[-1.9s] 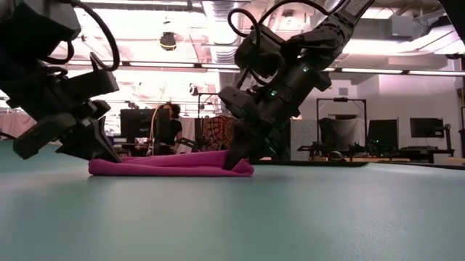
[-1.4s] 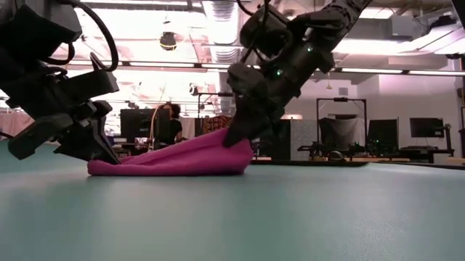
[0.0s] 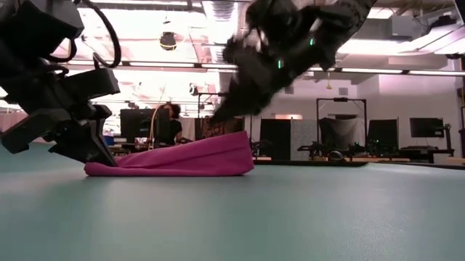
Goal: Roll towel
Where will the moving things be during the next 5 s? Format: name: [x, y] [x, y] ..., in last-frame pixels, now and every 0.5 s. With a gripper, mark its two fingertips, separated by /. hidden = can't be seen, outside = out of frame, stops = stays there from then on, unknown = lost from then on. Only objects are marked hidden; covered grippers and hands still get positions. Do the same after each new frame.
pink towel: [177, 159] [172, 159] [171, 159] [171, 159] [166, 162] [164, 164] [164, 163] [164, 161] [163, 161] [164, 161] [172, 163]
robot's left gripper: [107, 174]/[107, 174] [119, 152]/[119, 152] [121, 135]/[121, 135] [122, 131]/[122, 131] [126, 127]/[126, 127] [129, 143]/[129, 143] [116, 164]/[116, 164] [112, 167]/[112, 167] [108, 171]/[108, 171] [112, 166]/[112, 166] [115, 161]/[115, 161]
robot's right gripper: [201, 122]/[201, 122] [199, 131]/[199, 131] [199, 129]/[199, 129] [204, 149]/[204, 149] [201, 167]/[201, 167] [197, 171]/[198, 171] [192, 122]/[193, 122] [205, 149]/[205, 149] [206, 169]/[207, 169] [229, 187]/[229, 187] [247, 198]/[247, 198]

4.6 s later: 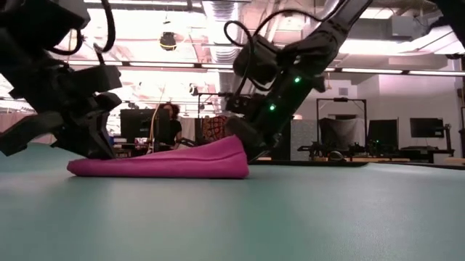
pink towel: [165, 162] [174, 163] [202, 165] [200, 166] [196, 166] [197, 167] [199, 168] [200, 168] stops
robot's left gripper: [115, 163]/[115, 163] [114, 161]/[114, 161] [129, 148]/[129, 148] [156, 130]/[156, 130] [165, 132]/[165, 132] [150, 156]/[150, 156] [149, 147]/[149, 147] [166, 145]/[166, 145] [160, 176]/[160, 176] [158, 178]/[158, 178] [155, 182]/[155, 182]
robot's right gripper: [233, 191]/[234, 191] [252, 196]/[252, 196] [258, 140]/[260, 139] [242, 129]/[243, 129] [232, 187]/[233, 187] [233, 190]/[234, 189] [231, 175]/[232, 175] [233, 176]/[234, 176] [236, 162]/[237, 162] [233, 100]/[236, 100] [224, 173]/[230, 151]

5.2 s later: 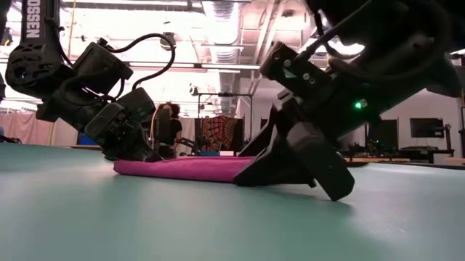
pink towel: [202, 170] [198, 170] [191, 167] [189, 168] [202, 164] [203, 163] [195, 160] [195, 162] [193, 160] stops
robot's left gripper: [154, 183]/[154, 183] [147, 188]/[147, 188] [156, 141]/[156, 141] [156, 161]/[156, 161] [142, 183]/[142, 183] [134, 187]/[134, 187] [124, 186]/[124, 186] [124, 164]/[124, 164] [116, 103]/[116, 103] [129, 89]/[129, 89] [148, 144]/[148, 144]
robot's right gripper: [226, 189]/[234, 164] [246, 202]/[251, 188] [253, 205]/[254, 203] [254, 209]/[255, 206] [261, 172]/[261, 172] [248, 160]/[249, 162] [248, 156]/[249, 158] [262, 182]/[263, 183] [261, 188]/[263, 189] stops

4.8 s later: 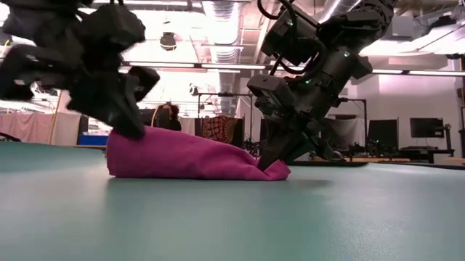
pink towel: [191, 157] [194, 160] [196, 163] [199, 165] [201, 164] [198, 164] [195, 165] [195, 165] [196, 165] stops
robot's left gripper: [142, 129]/[142, 129] [151, 149]/[151, 149] [139, 170]/[139, 170] [135, 174]/[135, 174] [135, 174]/[135, 174] [133, 175]/[133, 175] [134, 111]/[134, 111] [122, 125]/[101, 134] [147, 151]/[124, 173] [138, 179]/[128, 190] [133, 185]/[133, 186]
robot's right gripper: [262, 189]/[264, 190] [263, 190]/[264, 191] [257, 184]/[259, 186] [251, 166]/[258, 171] [246, 108]/[253, 116] [239, 175]/[246, 177] [246, 188]/[253, 189] [246, 189]/[253, 190] [246, 190]/[253, 191] [247, 191]/[254, 193] [249, 160]/[255, 162]

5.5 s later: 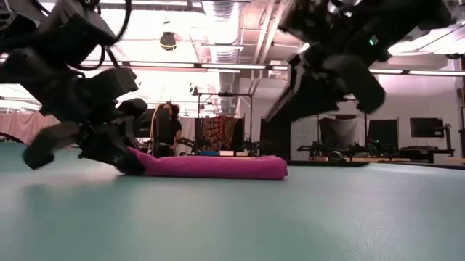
pink towel: [201, 167] [191, 165] [183, 164] [180, 163] [177, 160] [181, 155] [185, 153] [190, 155] [194, 157] [186, 161] [178, 162]
robot's left gripper: [132, 180]/[131, 180] [130, 160]/[129, 161] [124, 160]/[123, 160] [121, 161]/[119, 161] [118, 156]/[117, 156] [119, 156]/[118, 156] [134, 147]/[134, 146] [144, 147]/[144, 147] [140, 159]/[140, 159] [123, 176]/[123, 176] [112, 180]/[112, 180]
robot's right gripper: [262, 128]/[260, 124] [244, 155]/[240, 138] [238, 182]/[238, 159] [239, 182]/[239, 166] [246, 186]/[246, 184] [240, 144]/[240, 145] [246, 149]/[246, 149] [247, 150]/[247, 151] [248, 151]/[249, 151] [240, 173]/[240, 173] [242, 180]/[242, 181]

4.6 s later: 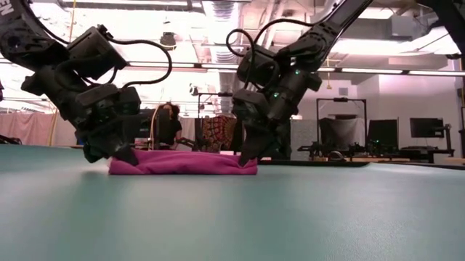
pink towel: [183, 162] [177, 162] [173, 161] [176, 160] [177, 159] [178, 161] [181, 164] stops
robot's left gripper: [118, 179]/[118, 179] [113, 178]/[112, 178] [112, 163]/[109, 160] [91, 164]/[88, 159] [143, 98]/[143, 98] [143, 140]/[143, 140] [137, 166]/[137, 166] [128, 180]/[128, 180] [128, 181]/[128, 181] [127, 182]/[127, 182] [125, 184]/[125, 184]
robot's right gripper: [240, 175]/[240, 175] [242, 181]/[243, 181] [241, 181]/[241, 182] [242, 183]/[243, 183] [242, 183]/[243, 183] [242, 183]/[242, 183] [235, 178]/[236, 179] [232, 143]/[238, 147] [206, 117]/[208, 121] [209, 160]/[212, 161] [211, 148]/[214, 150]

